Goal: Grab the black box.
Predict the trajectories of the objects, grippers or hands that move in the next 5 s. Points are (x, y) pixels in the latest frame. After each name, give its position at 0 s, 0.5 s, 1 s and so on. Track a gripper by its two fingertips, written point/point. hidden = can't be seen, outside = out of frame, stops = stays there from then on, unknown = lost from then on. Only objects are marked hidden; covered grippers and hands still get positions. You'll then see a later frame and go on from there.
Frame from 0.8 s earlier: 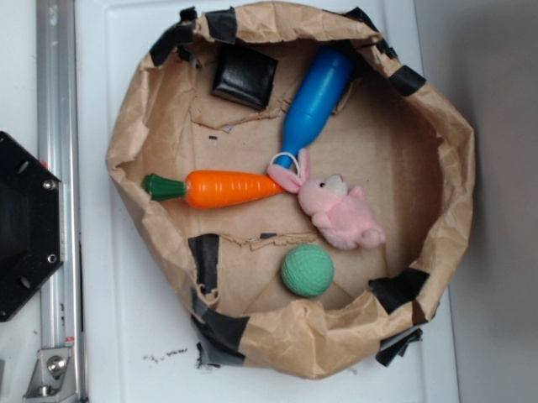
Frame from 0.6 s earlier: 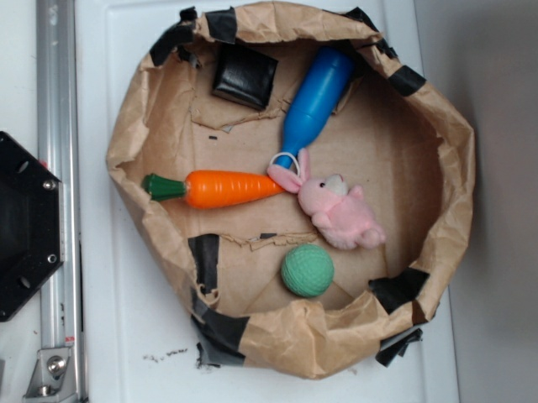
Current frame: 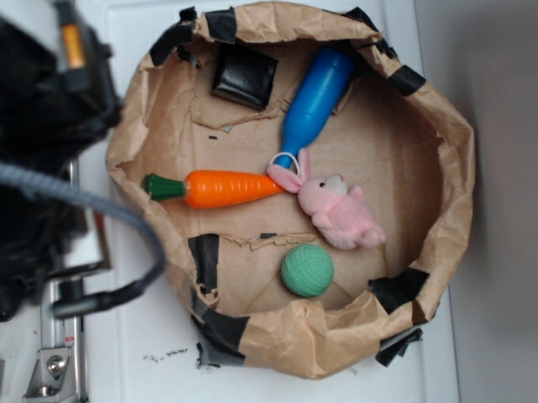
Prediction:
orange toy carrot: (215, 187) (215, 187) (215, 187) (215, 187) (215, 187) (215, 187) (215, 187) (215, 187) (223, 191) (234, 197) (237, 198)
pink plush bunny: (334, 207) (334, 207) (334, 207) (334, 207) (334, 207) (334, 207) (334, 207) (334, 207) (337, 205) (344, 201) (347, 199)
robot's right gripper: (98, 96)/(113, 213) (227, 94)/(239, 196) (290, 101)/(270, 187) (293, 94)/(262, 171) (277, 79)/(243, 154) (277, 77)/(242, 151) (280, 77)/(244, 151) (281, 105)/(241, 172) (281, 66)/(241, 131) (271, 59)/(233, 122) (265, 54)/(224, 114)

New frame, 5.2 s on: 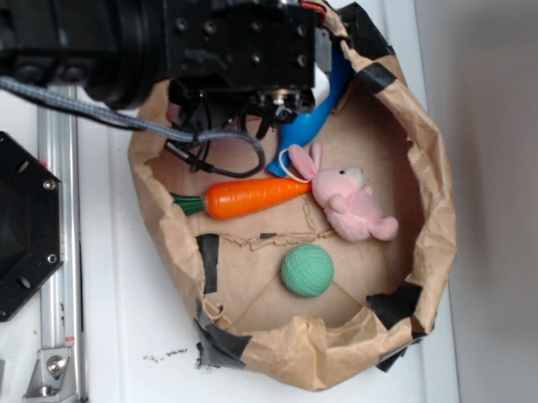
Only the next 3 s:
robot's right gripper: (260, 47)/(218, 107) (259, 39)/(217, 99) (282, 48)/(251, 111) (291, 52)/(263, 115) (269, 56)/(243, 117) (261, 60)/(236, 117) (277, 85)/(254, 154)

